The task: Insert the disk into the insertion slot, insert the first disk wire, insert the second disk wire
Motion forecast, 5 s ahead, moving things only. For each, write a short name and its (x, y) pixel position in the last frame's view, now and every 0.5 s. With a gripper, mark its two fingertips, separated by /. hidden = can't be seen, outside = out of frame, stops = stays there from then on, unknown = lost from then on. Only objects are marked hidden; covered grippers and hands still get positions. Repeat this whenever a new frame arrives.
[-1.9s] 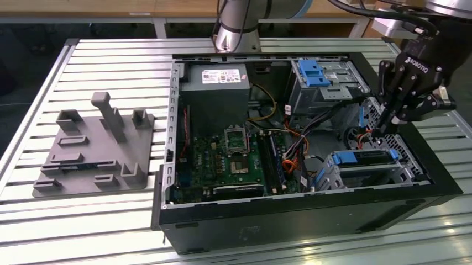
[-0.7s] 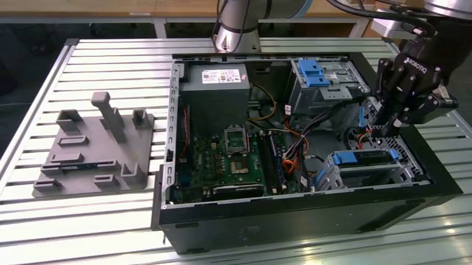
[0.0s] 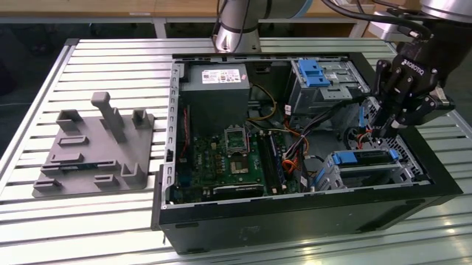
black power connector with colored wires: (374, 135) (374, 135) (374, 136) (374, 136) (374, 136) (370, 132) (367, 128) (365, 124) (367, 128) (369, 132) (371, 136)
gripper: (377, 127)/(386, 137) (376, 129)/(384, 139) (376, 130)/(383, 138) (378, 133)/(380, 135) (378, 133)/(380, 135) (377, 131)/(379, 133) (373, 125)/(375, 128) (370, 120)/(372, 123) (372, 124)/(374, 127) (376, 130)/(378, 133) (377, 134)/(379, 137)

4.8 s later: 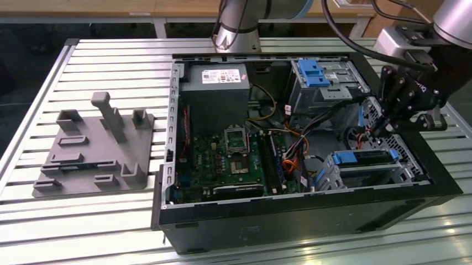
black power connector with colored wires: (371, 135) (371, 137) (372, 138) (373, 139) (373, 141) (374, 142) (375, 143) stops
gripper: (377, 132)/(379, 136) (377, 136)/(379, 139) (378, 137)/(379, 141) (380, 138)/(381, 142) (381, 142)/(383, 145) stops

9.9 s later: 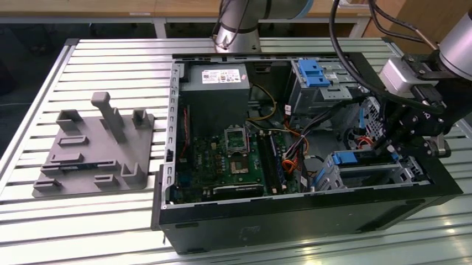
gripper: (378, 151)/(380, 154) (377, 152)/(379, 155) (377, 149)/(380, 156) (382, 140)/(388, 151) (389, 131)/(395, 142) (389, 131)/(395, 141) (389, 131)/(395, 141) (389, 130)/(395, 141) (385, 125)/(391, 135) (380, 119)/(386, 129) (379, 119)/(386, 128)

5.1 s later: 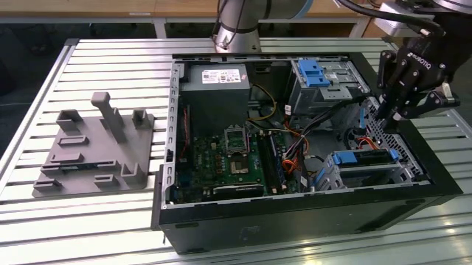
gripper: (379, 120)/(386, 128) (380, 119)/(387, 127) (376, 116)/(383, 123) (371, 117)/(378, 123) (366, 114)/(373, 120) (366, 117)/(373, 123) (361, 120)/(368, 126) (361, 123)/(368, 129) (358, 126)/(365, 131) stops

